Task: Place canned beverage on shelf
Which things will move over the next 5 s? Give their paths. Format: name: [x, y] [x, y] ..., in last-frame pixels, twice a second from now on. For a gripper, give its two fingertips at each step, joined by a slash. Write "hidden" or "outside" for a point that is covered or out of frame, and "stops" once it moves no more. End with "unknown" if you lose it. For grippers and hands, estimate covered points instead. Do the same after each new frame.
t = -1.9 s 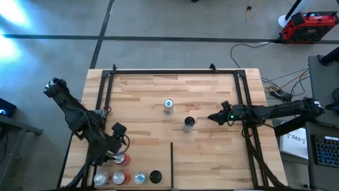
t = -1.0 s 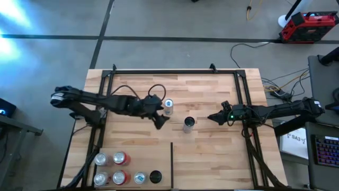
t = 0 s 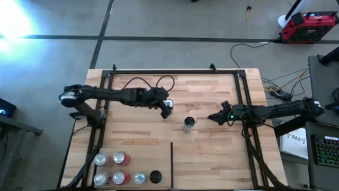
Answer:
slim silver can with blue tab: [168, 107] [168, 107] [168, 107] [166, 106] [163, 106] [158, 108] [148, 122] [141, 136] hidden [139, 152] [140, 155]
robot's left gripper: [167, 100]/[173, 108] [171, 96]/[177, 105] [166, 99]/[172, 108] [165, 102]/[172, 109] [163, 104]/[169, 108] [155, 105]/[163, 107] [143, 122]/[152, 122] [136, 138]/[145, 140] [135, 146]/[143, 149] [136, 151]/[145, 154] [136, 153]/[145, 156]

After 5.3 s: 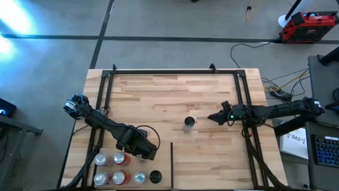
robot's left gripper: [137, 154]/[145, 156] [135, 153]/[147, 157] [134, 154]/[146, 158] [136, 155]/[145, 158] [136, 158]/[145, 161] [136, 158]/[145, 161] [134, 155]/[146, 160] [138, 145]/[151, 152] [168, 129]/[176, 145] [193, 121]/[199, 135] [193, 117]/[198, 130]

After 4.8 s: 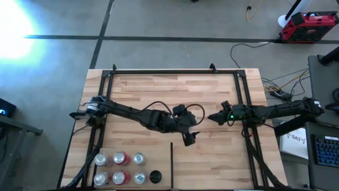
slim can with black top: hidden [189, 125] [189, 125] [189, 125] [189, 125] [188, 126] [186, 126] [171, 126] [160, 130] [159, 132] [159, 133]
robot's left gripper: [196, 117]/[200, 131] [193, 113]/[197, 127] [189, 114]/[192, 128] [193, 115]/[193, 128] [193, 115]/[194, 128] [193, 120]/[192, 130] [192, 120]/[191, 128] [174, 116]/[174, 124] [162, 123]/[160, 132] [163, 126]/[161, 135] [163, 125]/[161, 136]

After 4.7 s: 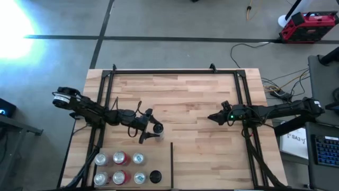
slim can with black top: [159, 133] [159, 133] [159, 133] [159, 133] [159, 133] [159, 133] [159, 133] [158, 132] [156, 136] [156, 144] [156, 151]
robot's left gripper: [163, 126]/[161, 136] [163, 124]/[161, 137] [161, 120]/[161, 131] [151, 116]/[161, 123] [151, 123]/[166, 125] [153, 130]/[168, 130] [154, 133]/[165, 132] [154, 132]/[163, 131] [149, 134]/[159, 135] [147, 141]/[157, 144] [146, 149]/[155, 153]

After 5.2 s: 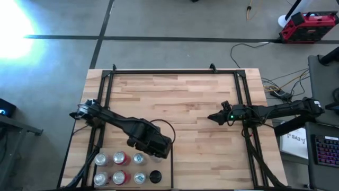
robot's left gripper: [148, 151]/[157, 155] [149, 153]/[158, 157] [149, 154]/[158, 158] [148, 154]/[159, 159] [149, 153]/[160, 157] [150, 150]/[162, 155] [154, 123]/[162, 130] [144, 113]/[150, 119] [148, 111]/[150, 119] [144, 112]/[145, 121] [137, 109]/[138, 118]

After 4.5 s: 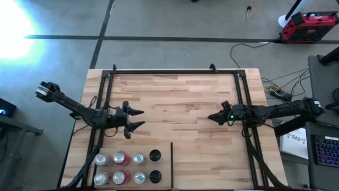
robot's left gripper: [145, 113]/[146, 122] [138, 110]/[138, 118] [133, 109]/[134, 117] stops

